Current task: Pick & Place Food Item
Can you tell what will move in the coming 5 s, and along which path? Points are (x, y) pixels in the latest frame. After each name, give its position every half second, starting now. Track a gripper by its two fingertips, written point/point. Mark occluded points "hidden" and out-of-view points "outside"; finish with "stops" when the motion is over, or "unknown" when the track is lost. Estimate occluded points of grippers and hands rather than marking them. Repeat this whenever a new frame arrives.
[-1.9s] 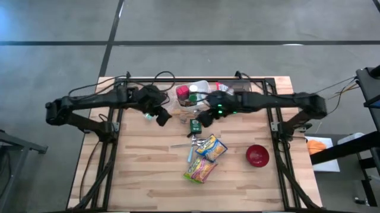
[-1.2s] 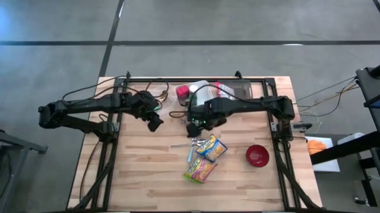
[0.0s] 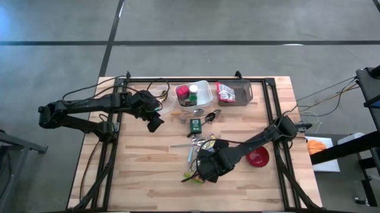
blue noodle packet: (211, 148) (211, 147) (212, 147) (213, 146) hidden (216, 122) (226, 108) (235, 93) stops
robot's right gripper: (209, 166)/(214, 152) (210, 164)/(215, 151) (213, 159)/(215, 154) (213, 158)/(213, 158) (211, 152)/(211, 152) (215, 127)/(215, 127) (231, 96)/(231, 96) (235, 87)/(235, 86) (237, 87)/(237, 87) (237, 91)/(237, 91) (234, 87)/(234, 87)

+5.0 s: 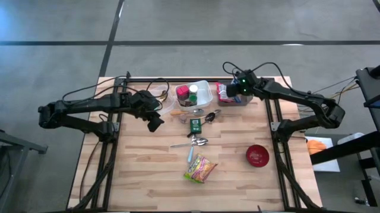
robot's left gripper: (160, 116)/(164, 122) (160, 116)/(164, 122) (160, 117)/(163, 123) (159, 118)/(163, 124) (158, 126)/(160, 133) (172, 132)/(172, 140) (187, 139)/(186, 148) (192, 143)/(191, 151) (191, 142)/(191, 147) (192, 144)/(191, 145) (190, 147)/(190, 147)
robot's right gripper: (234, 87)/(234, 87) (231, 92)/(231, 92) (226, 92)/(231, 91) (228, 90)/(236, 89) (223, 99)/(230, 95) (217, 113)/(224, 109) (216, 121)/(223, 117) (221, 125)/(226, 119) (223, 129)/(228, 122) stops

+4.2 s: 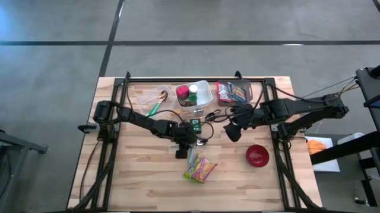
silver spoon: (191, 144) (188, 142) (186, 141) (177, 128) (165, 112) (155, 100) stops
robot's left gripper: (192, 142)/(191, 147) (191, 144)/(191, 144) (190, 145)/(190, 145) (173, 105)/(173, 105) (158, 98)/(158, 98) (157, 101)/(157, 101) (156, 103)/(156, 103) (157, 104)/(158, 104) (157, 105)/(160, 107) (158, 103)/(165, 106) (168, 118)/(176, 121)

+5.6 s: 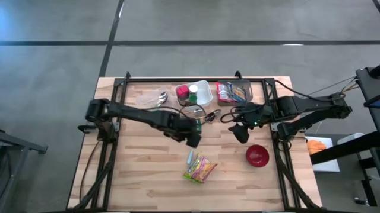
spoon with light blue handle: (192, 150) (192, 150) (192, 150) (192, 150) (190, 149) (188, 148) (187, 148) (187, 149) (186, 149) (186, 149) (178, 139)
robot's left gripper: (184, 139)/(192, 143) (186, 146)/(194, 150) (186, 145)/(193, 148) (191, 146)/(196, 149) (189, 147)/(192, 149) (186, 147)/(186, 147) (187, 147)/(187, 147) (185, 153)/(187, 155) (179, 152)/(185, 157) (179, 154)/(179, 155) (180, 151)/(180, 152)
robot's right gripper: (229, 130)/(232, 122) (231, 130)/(234, 122) (234, 131)/(237, 123) (235, 131)/(238, 123) stops

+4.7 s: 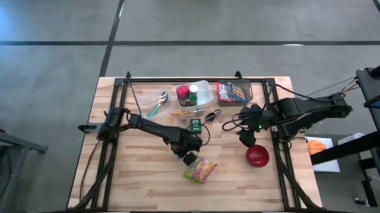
spoon with light blue handle: (185, 149) (173, 133) (161, 118) (154, 108) stops
robot's left gripper: (179, 154)/(179, 154) (181, 151)/(181, 151) (173, 130)/(173, 130) (149, 105)/(149, 106) (147, 106)/(148, 107) (151, 110)/(152, 110) (151, 110)/(152, 111) (148, 110)/(151, 113) (148, 105)/(155, 110) (164, 102)/(170, 106) (161, 118)/(164, 121)
robot's right gripper: (236, 134)/(239, 125) (236, 134)/(239, 125) (235, 133)/(239, 124) (234, 130)/(239, 123) (234, 129)/(239, 123) (233, 128)/(239, 122) (233, 128)/(239, 123) (233, 128)/(239, 123) (233, 128)/(239, 123) (215, 124)/(220, 118) (191, 120)/(195, 111)

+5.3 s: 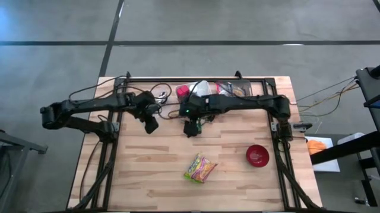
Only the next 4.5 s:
robot's right gripper: (185, 123)/(187, 114) (181, 123)/(182, 115) (181, 120)/(183, 112) (182, 120)/(183, 112) (182, 120)/(184, 114) (182, 120)/(182, 117) (182, 124)/(183, 119) (182, 128)/(183, 118) (180, 131)/(180, 121) (176, 131)/(177, 121)

